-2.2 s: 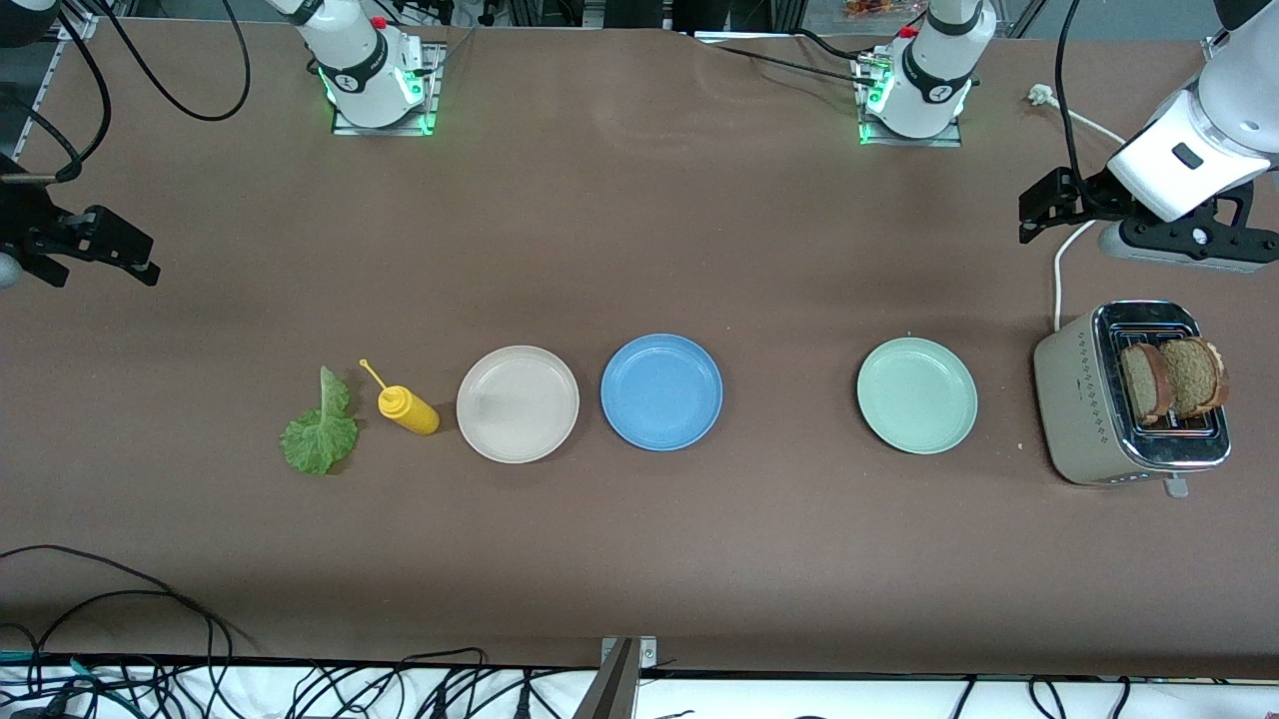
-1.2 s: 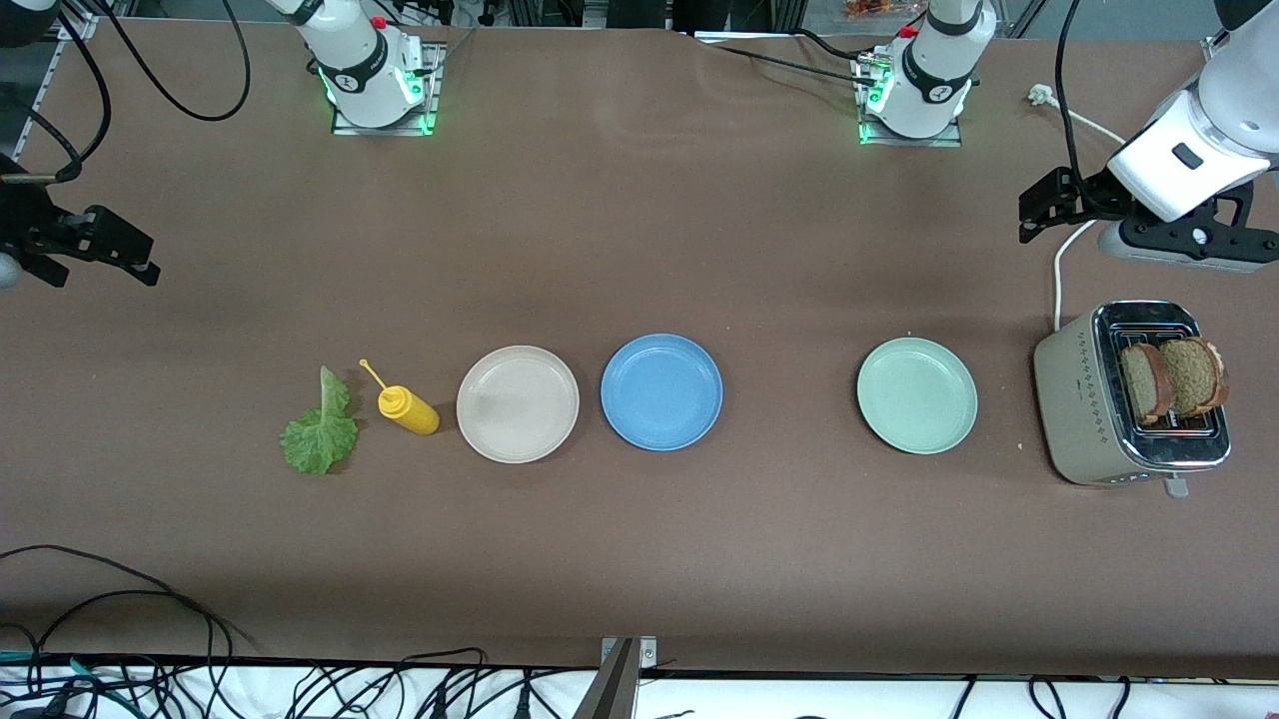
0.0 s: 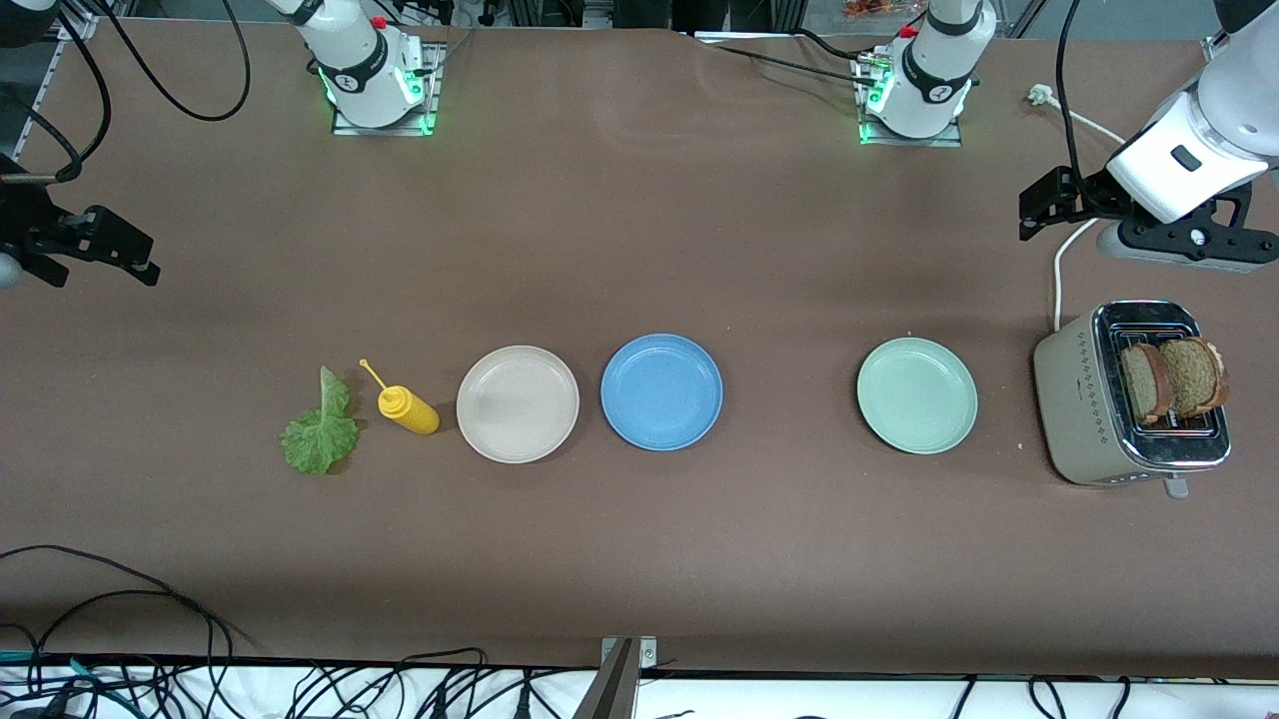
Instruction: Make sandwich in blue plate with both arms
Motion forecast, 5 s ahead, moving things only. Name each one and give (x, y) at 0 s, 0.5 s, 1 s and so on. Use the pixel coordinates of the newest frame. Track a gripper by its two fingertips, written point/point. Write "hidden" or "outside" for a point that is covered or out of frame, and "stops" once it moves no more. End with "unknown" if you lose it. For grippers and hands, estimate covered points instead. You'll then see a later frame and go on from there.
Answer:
brown bread slice: (1145, 383) (1145, 383) (1145, 383) (1145, 383) (1145, 383) (1145, 383) (1145, 383) (1145, 382) (1147, 375) (1135, 361) (1039, 332)
robot's left gripper: (1025, 231)/(1107, 242) (1030, 232)/(1111, 242) (1044, 238)/(1124, 245) (1053, 243)/(1132, 249) (1102, 271)/(1179, 273) (1143, 354)/(1213, 356) (1133, 381)/(1196, 385) (1143, 384)/(1155, 385) (1149, 376)/(1158, 376) (1156, 348)/(1163, 349) (1068, 322)/(1075, 325)

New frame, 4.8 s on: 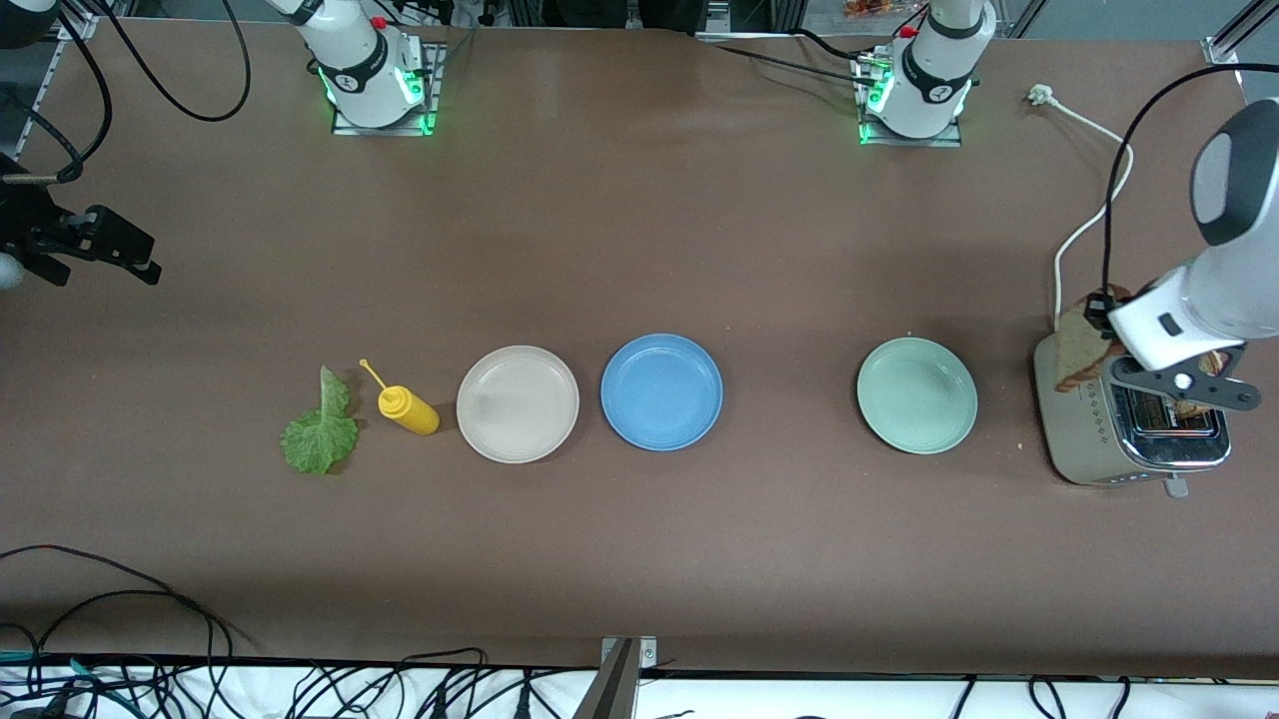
brown bread slice: (1087, 340) (950, 322) (790, 329) (711, 367) (673, 383) (663, 386) stops
robot's left gripper: (1108, 330)/(1116, 332) (971, 311)/(977, 313) (805, 327)/(810, 329) (705, 376)/(709, 377) (679, 378)/(682, 379) (679, 387)/(682, 389) (677, 385)/(701, 400) (722, 393)/(756, 417) (794, 394)/(835, 427) (860, 369)/(915, 403) (941, 287)/(1014, 316)
robot's right gripper: (68, 278)/(153, 278) (68, 279)/(152, 278) (63, 279)/(147, 279) (59, 280)/(142, 281) (72, 288)/(151, 290) (75, 290)/(154, 292) (130, 305)/(207, 302) (169, 310)/(244, 309) (202, 358)/(271, 357) (208, 378)/(276, 376) (197, 400)/(262, 393)

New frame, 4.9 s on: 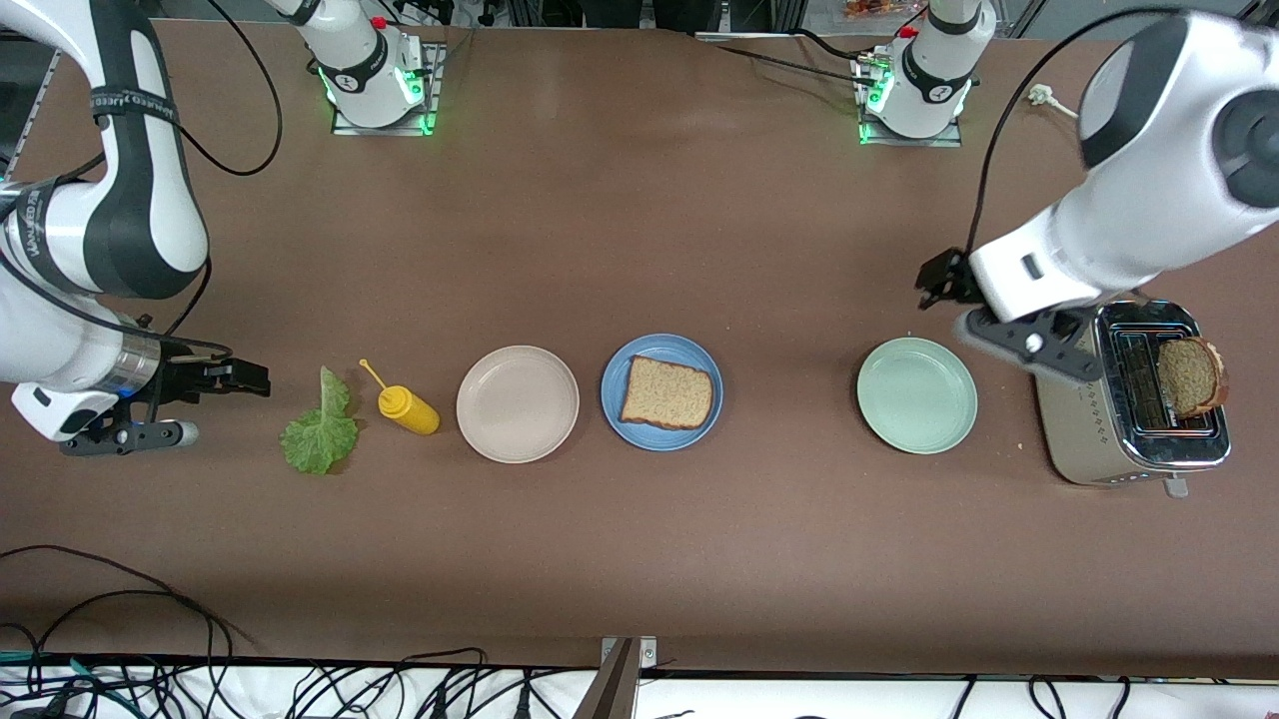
green lettuce leaf: (322, 427) (322, 427) (322, 427) (322, 427) (322, 427) (322, 428) (319, 433) (319, 440) (321, 435) (296, 398) (266, 357)
robot's left gripper: (925, 303)/(996, 334) (988, 243)/(1069, 262) (1001, 219)/(1082, 233) (998, 215)/(1079, 230) (991, 214)/(1070, 229) (993, 214)/(1072, 230) (1005, 217)/(1084, 231) (996, 214)/(1075, 230) (1014, 220)/(1095, 233) (1059, 225)/(1141, 241) (1070, 236)/(1153, 253)
robot's right gripper: (198, 395)/(263, 389) (214, 431)/(276, 421) (243, 444)/(299, 434) (264, 436)/(317, 428) (280, 425)/(331, 417) (293, 430)/(325, 423) (297, 434)/(322, 427) (308, 435)/(309, 435) (305, 429)/(306, 429) (282, 403)/(284, 402) (247, 353)/(249, 352)

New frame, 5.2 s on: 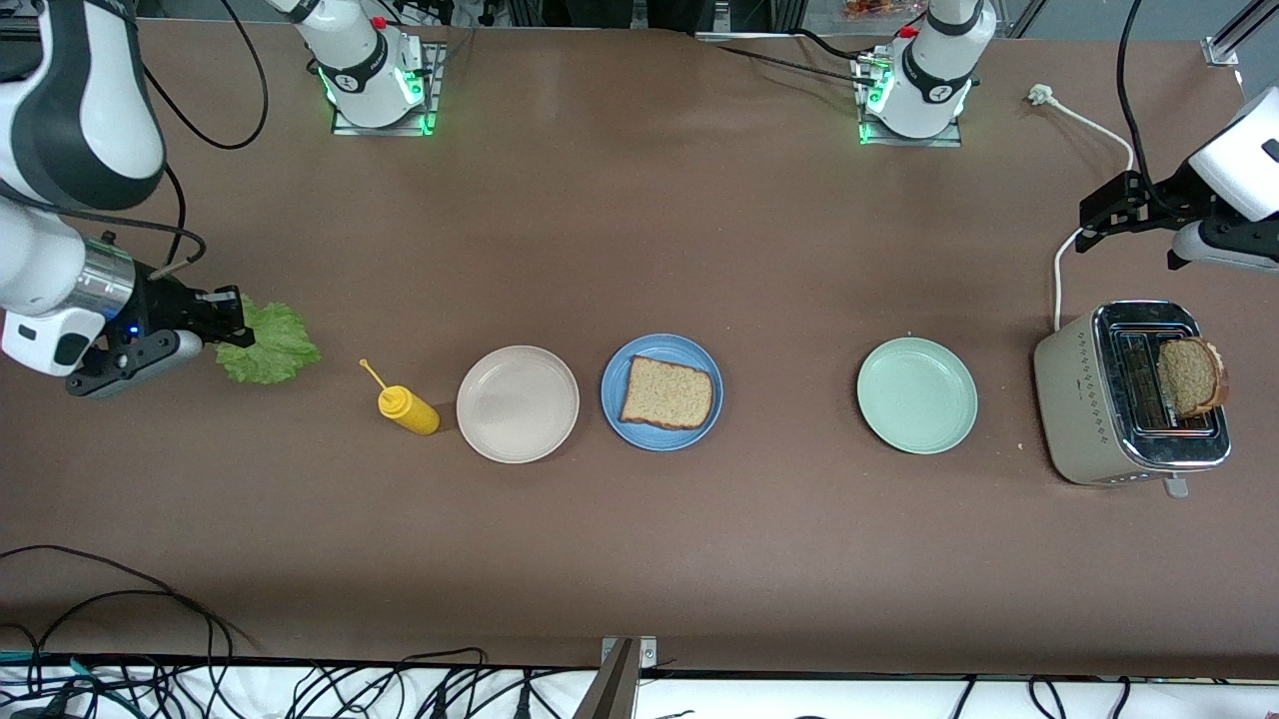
green lettuce leaf: (266, 342) (350, 349) (461, 377) (565, 416) (621, 421) (647, 404) (665, 392) (665, 394) (654, 404) stops
robot's right gripper: (246, 340)/(248, 339) (330, 345)/(332, 344) (449, 380)/(451, 379) (560, 420)/(562, 420) (629, 429)/(631, 429) (644, 409)/(646, 410) (658, 390)/(660, 390) (659, 392)/(660, 392) (654, 396)/(656, 395) (640, 413)/(642, 413) (658, 407)/(660, 407)

